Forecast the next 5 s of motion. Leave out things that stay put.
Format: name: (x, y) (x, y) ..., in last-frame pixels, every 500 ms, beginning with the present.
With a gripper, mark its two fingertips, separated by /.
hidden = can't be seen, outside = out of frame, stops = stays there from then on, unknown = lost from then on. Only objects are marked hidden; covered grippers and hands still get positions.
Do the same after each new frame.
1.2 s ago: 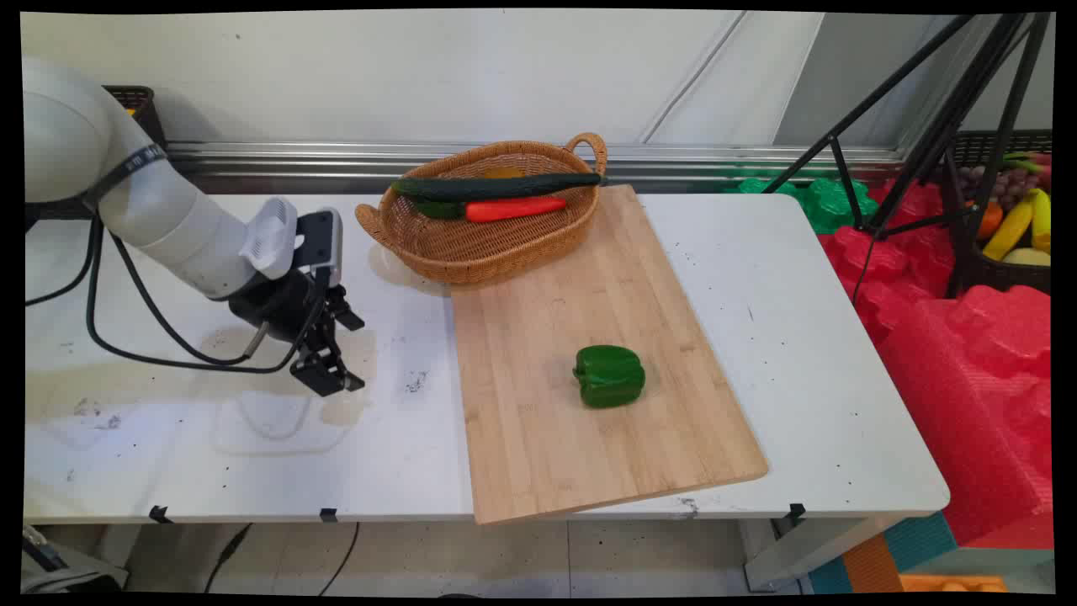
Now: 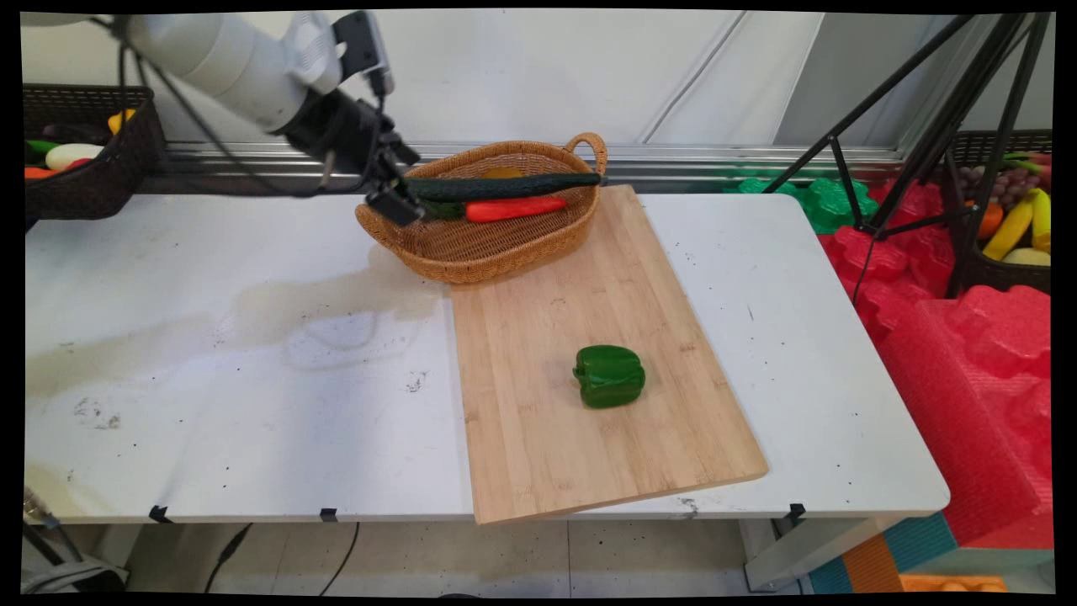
dark green cucumber: (496, 187) (496, 187) (496, 187) (496, 187) (495, 188) (503, 173) (521, 139) (547, 137) (577, 176) (586, 232) (579, 279)
robot gripper: (417, 219)/(419, 160) (462, 188)/(452, 133) (479, 196)/(469, 149) (487, 208)/(478, 171) (485, 207)/(480, 180) (490, 191)/(486, 169) (504, 161)/(499, 138) (526, 161)/(522, 136) (553, 201)/(549, 174) (565, 255)/(561, 228) (564, 301)/(559, 274)

